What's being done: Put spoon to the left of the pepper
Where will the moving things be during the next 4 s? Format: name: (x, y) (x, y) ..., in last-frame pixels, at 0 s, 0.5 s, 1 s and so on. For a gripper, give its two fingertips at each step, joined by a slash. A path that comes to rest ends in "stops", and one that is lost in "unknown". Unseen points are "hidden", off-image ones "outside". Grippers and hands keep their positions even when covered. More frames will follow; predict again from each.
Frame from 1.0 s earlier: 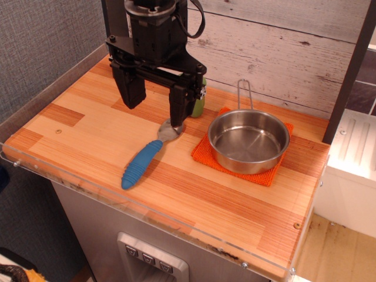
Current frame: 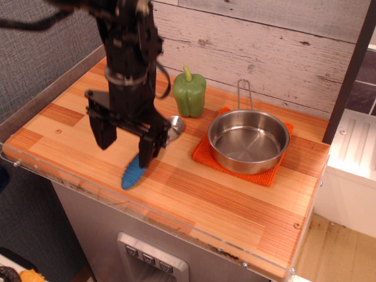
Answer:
spoon with blue handle: (152, 153) (152, 153) (152, 153) (155, 139) (134, 97) (125, 83) (128, 93) (122, 93) (120, 93)
black robot gripper: (106, 147)/(144, 166) (119, 161)/(157, 176) (128, 165)/(157, 176) (133, 151)/(155, 160) (116, 109)/(135, 116) (108, 95)/(126, 101) (110, 102)/(128, 109) (104, 100)/(123, 107) (100, 89)/(130, 97)

